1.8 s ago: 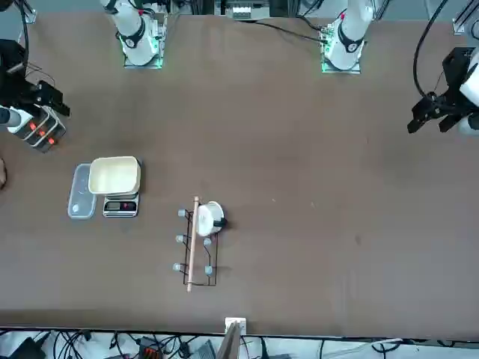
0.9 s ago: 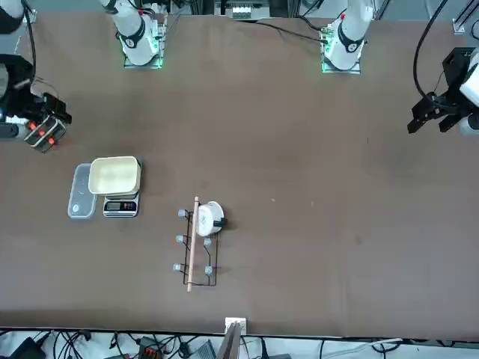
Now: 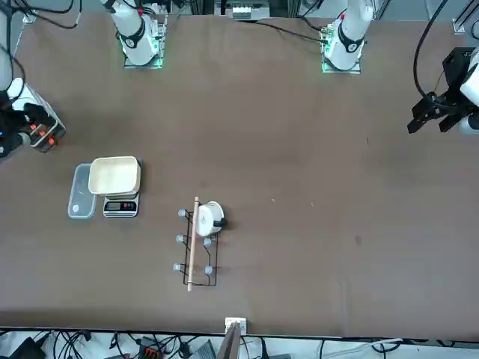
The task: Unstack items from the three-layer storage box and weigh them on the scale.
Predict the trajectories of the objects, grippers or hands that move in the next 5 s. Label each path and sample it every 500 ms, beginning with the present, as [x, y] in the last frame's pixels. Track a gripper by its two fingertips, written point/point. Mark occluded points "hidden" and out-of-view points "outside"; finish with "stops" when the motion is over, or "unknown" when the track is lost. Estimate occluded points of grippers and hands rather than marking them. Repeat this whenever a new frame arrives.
middle translucent drawer with orange handle: [37, 127] [37, 127] [37, 127] [37, 127] [37, 127] [37, 127] [37, 127] [37, 127] [38, 129] [41, 135] [43, 141]
left gripper: [31, 129]/[55, 123] [32, 131]/[48, 119] [34, 132]/[46, 118] [37, 134]/[48, 120] [39, 135]/[49, 122] [39, 134]/[47, 125] [40, 133]/[44, 129] [40, 132]/[43, 130] [42, 135]/[45, 132] [45, 142]/[48, 140] [46, 148]/[53, 144]

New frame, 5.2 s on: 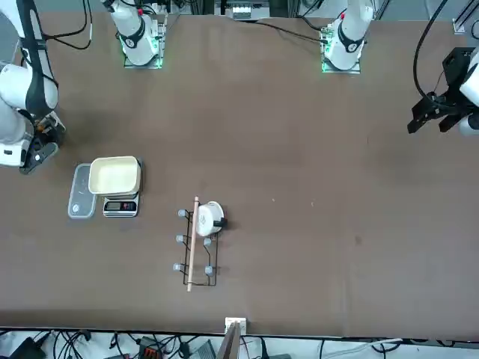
brown toy chicken drumsticks: hidden [42, 137] [42, 137] hidden hidden hidden hidden [33, 126] [63, 145] [98, 168] [118, 177]
left gripper: [46, 149]/[55, 142] [36, 137]/[46, 126] [33, 134]/[46, 122] [35, 136]/[47, 125] [38, 138]/[48, 129] [40, 141]/[49, 133] [38, 135]/[45, 129] [36, 129]/[40, 125] [65, 148]/[70, 144] [101, 176]/[105, 171] [115, 179]/[117, 173]

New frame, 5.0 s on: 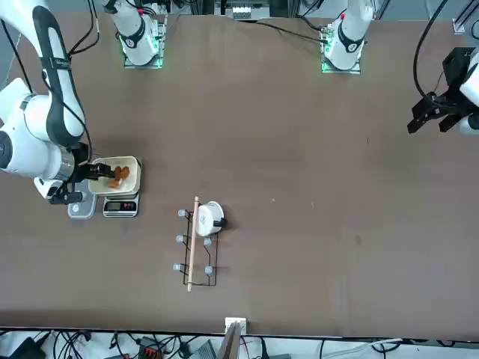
middle translucent drawer with orange handle: hidden hidden hidden [43, 141] [43, 139] [40, 133] [38, 128] stops
left gripper: [115, 179]/[117, 173] [88, 168]/[94, 162] [62, 158]/[71, 152] [54, 151]/[62, 146] [49, 147]/[56, 142] [44, 140]/[51, 135] [40, 134]/[47, 130] [40, 133]/[46, 129] [43, 138]/[52, 131] [49, 144]/[59, 136] [48, 143]/[57, 137]

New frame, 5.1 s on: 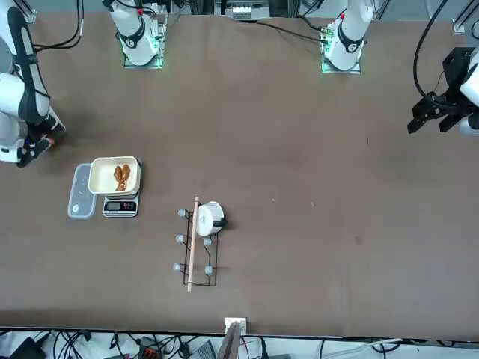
bottom translucent drawer with orange handle: [48, 135] [48, 135] [48, 135] [48, 135] [49, 137] [53, 144] stops
left gripper: [48, 143]/[56, 137] [49, 142]/[55, 138] [50, 141]/[53, 139] [50, 141]/[53, 139] [52, 144]/[55, 142] [56, 152]/[60, 148] [56, 152]/[64, 146] [53, 148]/[65, 141] [51, 144]/[66, 135] stops

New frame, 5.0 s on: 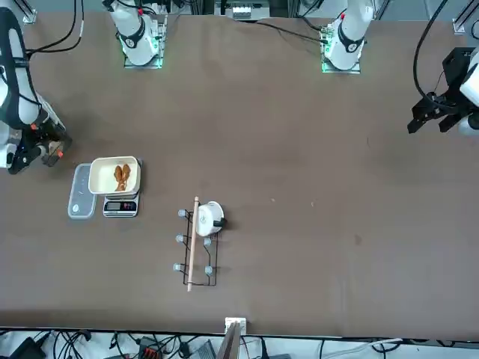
pale toy dumpling: [54, 146] [54, 146] [54, 146] [53, 145] [46, 139] [56, 144] [85, 160] [103, 174] [109, 184] stops
left gripper: [49, 145]/[64, 137] [49, 147]/[64, 140] [50, 148]/[61, 141] [50, 147]/[59, 141] [45, 141]/[55, 135] [57, 144]/[66, 139] [86, 161]/[94, 156] [101, 171]/[108, 167] [101, 174]/[109, 168] [70, 161]/[79, 154] [61, 156]/[68, 149]

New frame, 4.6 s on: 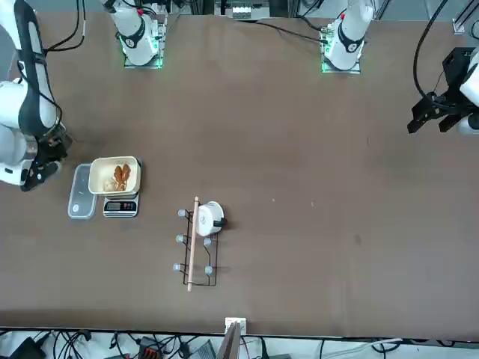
bottom translucent drawer with orange handle: [55, 147] [55, 147] [53, 145] [50, 139] [48, 135] stops
left gripper: [61, 158]/[70, 150] [60, 155]/[67, 149] [58, 151]/[64, 146] [52, 144]/[58, 139] [48, 138]/[55, 133] [40, 133]/[46, 128] [35, 131]/[40, 127] [40, 139]/[46, 135] [44, 144]/[54, 138] [41, 141]/[52, 134] [39, 139]/[51, 132]

